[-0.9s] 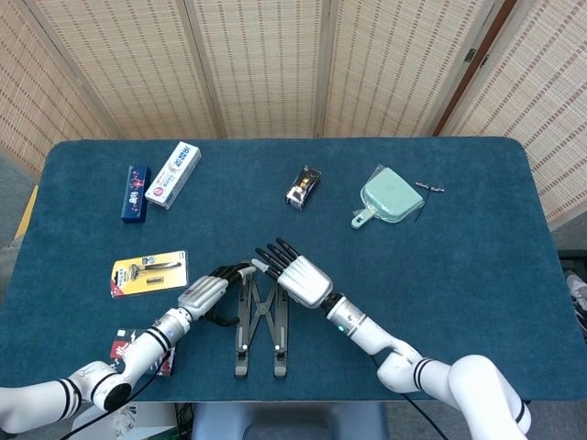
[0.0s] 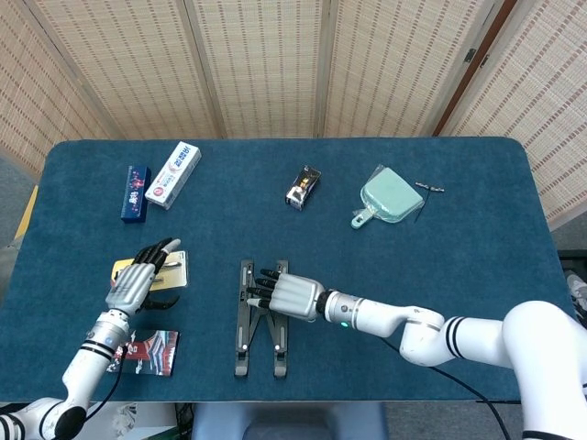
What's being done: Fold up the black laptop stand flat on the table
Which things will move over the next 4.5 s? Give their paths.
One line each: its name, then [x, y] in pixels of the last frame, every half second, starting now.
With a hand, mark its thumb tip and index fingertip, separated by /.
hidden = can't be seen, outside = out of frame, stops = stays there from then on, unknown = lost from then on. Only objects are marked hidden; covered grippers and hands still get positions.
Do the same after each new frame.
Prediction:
left robot hand: [179, 297]/[180, 241] [172, 298]/[170, 242] [168, 297]/[164, 241] [166, 296]/[162, 241] [168, 298]/[165, 243] [170, 299]/[168, 244] [172, 299]/[170, 244] [166, 294]/[163, 238] [139, 289]/[134, 232] [104, 306]/[94, 245]
right robot hand: [273, 311]/[248, 302] [269, 322]/[238, 316] [263, 324]/[229, 321] [260, 325]/[225, 324] [257, 324]/[221, 321] [256, 320]/[220, 316] [259, 318]/[222, 311] [280, 303]/[238, 285] [361, 269]/[332, 227] [457, 277]/[452, 221]

